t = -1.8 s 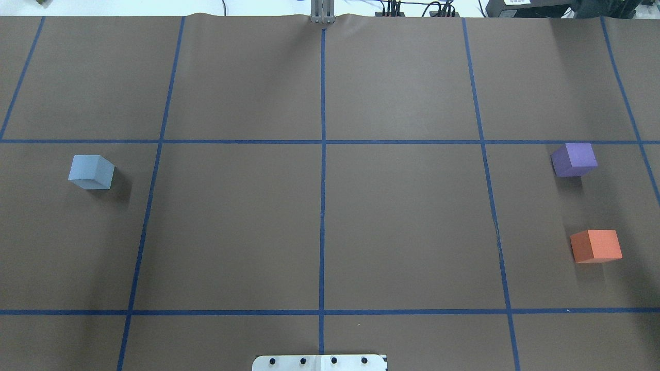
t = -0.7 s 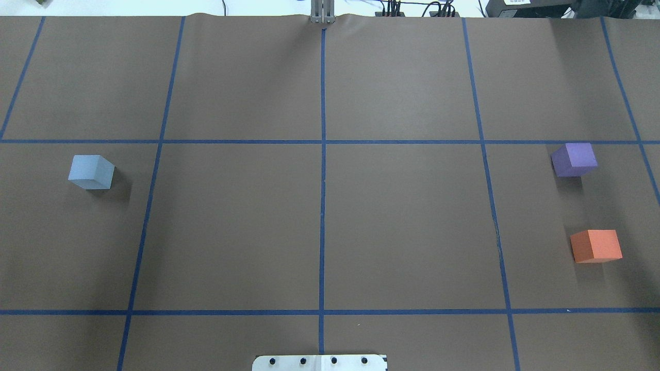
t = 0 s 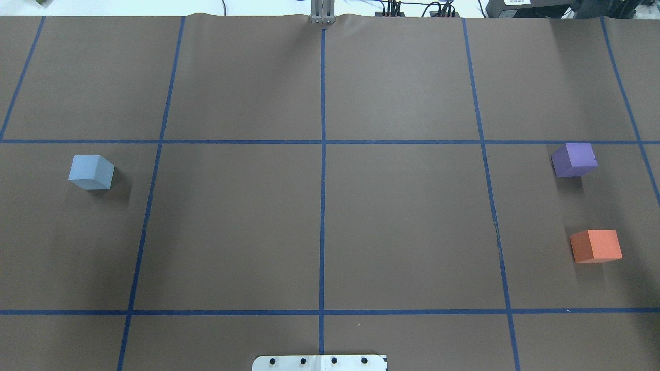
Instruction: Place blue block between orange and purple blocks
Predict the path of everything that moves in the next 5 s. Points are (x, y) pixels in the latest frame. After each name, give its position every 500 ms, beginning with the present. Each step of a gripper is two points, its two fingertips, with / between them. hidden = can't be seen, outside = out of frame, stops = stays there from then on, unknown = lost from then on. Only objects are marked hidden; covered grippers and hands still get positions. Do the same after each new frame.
light blue block: (91, 172) (91, 172) (91, 172) (91, 172) (91, 172) (127, 155) (223, 166) (291, 185) (312, 193) (320, 198) (320, 199)
robot's left gripper: outside (25, 165)/(60, 170) (67, 172)/(101, 176) (68, 171)/(103, 176) (77, 175)/(109, 181) (121, 162)/(142, 164) (217, 171)/(238, 171) (287, 193)/(309, 193) (308, 204)/(332, 204) (299, 187)/(338, 188) (216, 144)/(256, 151)

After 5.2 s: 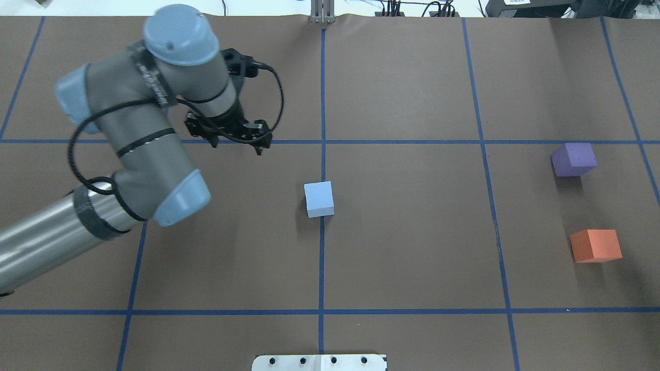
light blue block: (320, 199) (320, 199) (320, 199) (320, 199) (320, 199) (320, 198) (321, 197) (402, 186) (486, 175) (562, 175) (593, 183)
robot's left gripper: (156, 132)/(195, 143) outside/(5, 117) outside outside outside outside outside outside stops
robot's right gripper: (624, 155)/outside (497, 159)/(538, 156) (365, 189)/(407, 188) (313, 195)/(354, 193) (303, 198)/(342, 195) (300, 203)/(337, 200) (306, 202)/(330, 200) (359, 180)/(384, 178) (461, 173)/(486, 169) (546, 182)/(571, 180) (575, 189)/(598, 190)

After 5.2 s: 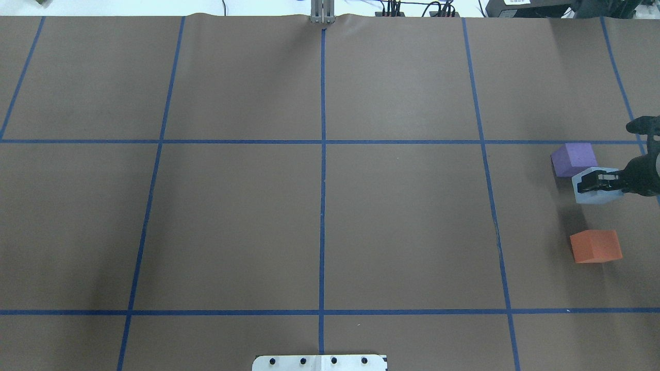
light blue block: (598, 185) (593, 191) (588, 196) (583, 199) stops
robot's right gripper: (575, 190)/(598, 191) (575, 196)/(597, 198) (565, 203)/(588, 204) (557, 202)/(593, 203) (586, 193)/(621, 191) outside outside outside stops

